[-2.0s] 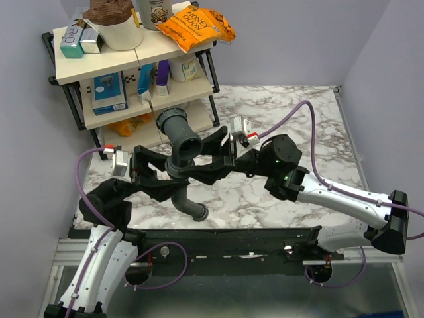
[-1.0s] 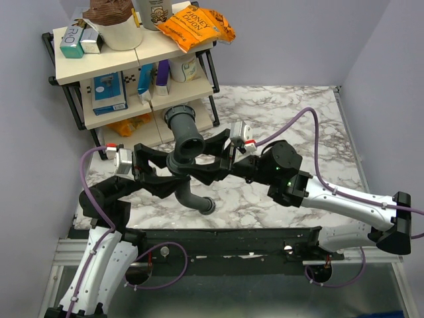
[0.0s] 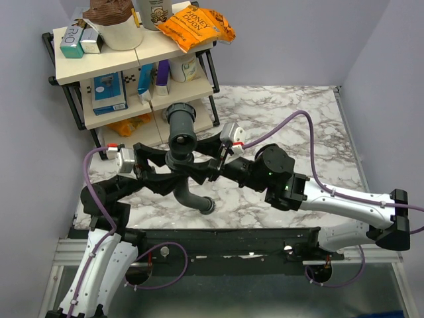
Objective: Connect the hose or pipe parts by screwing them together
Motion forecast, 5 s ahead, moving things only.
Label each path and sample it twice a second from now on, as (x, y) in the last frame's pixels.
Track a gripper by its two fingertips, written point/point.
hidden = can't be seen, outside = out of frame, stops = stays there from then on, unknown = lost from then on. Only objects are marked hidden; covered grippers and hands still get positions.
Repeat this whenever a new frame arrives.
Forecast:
grey curved hose: (185, 191) (185, 191) (185, 189) (183, 185) (181, 172) (181, 172) (180, 173) (179, 173) stops
grey tee pipe fitting: (181, 132) (179, 132) (178, 131) (195, 138) (245, 160) (256, 205) hidden hidden hidden hidden hidden
robot's left gripper: (183, 152)/(189, 169) (183, 153)/(189, 170) (181, 150)/(188, 166) (181, 150)/(188, 166) (178, 148)/(178, 148) (176, 146)/(178, 149) (174, 145)/(178, 149) (173, 144)/(177, 149) stops
robot's right gripper: (174, 164)/(182, 147) (174, 165)/(182, 148) (168, 161)/(179, 146) (171, 161)/(184, 147) (190, 165)/(190, 165) (210, 174)/(210, 174) (245, 204)/(257, 200) (251, 236)/(270, 227) (258, 249)/(275, 237) (254, 227)/(264, 220) (233, 209)/(249, 201)

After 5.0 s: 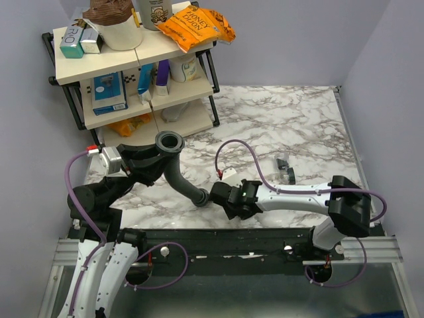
grey tee pipe fitting: hidden (242, 201) (242, 201) (242, 201) (242, 200) (238, 186) (231, 165) (232, 167) (233, 169) (234, 172) (235, 174)
robot's right gripper: (233, 209)/(249, 201) (224, 193)/(242, 186) (234, 198)/(250, 192) (235, 205)/(250, 198) (236, 202)/(248, 197) (227, 184)/(238, 180) (228, 184)/(239, 180) (235, 197)/(245, 193) (229, 197)/(246, 191) (235, 200)/(249, 195) (234, 204)/(246, 199)

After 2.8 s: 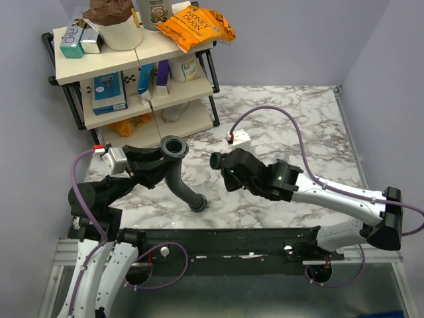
grey tee pipe fitting: (231, 164) (232, 167) (233, 169) (234, 171) (235, 173) (236, 175) (237, 178) (238, 180) (239, 182) (240, 184) (241, 186)
robot's right gripper: (224, 172)/(235, 168) (235, 195)/(245, 191) (231, 199)/(247, 193) (231, 199)/(249, 192) (234, 202)/(246, 198) (235, 204)/(246, 200) (233, 206)/(248, 200) (235, 205)/(249, 199) (233, 201)/(253, 193) (235, 191)/(256, 185) (239, 188)/(261, 185)

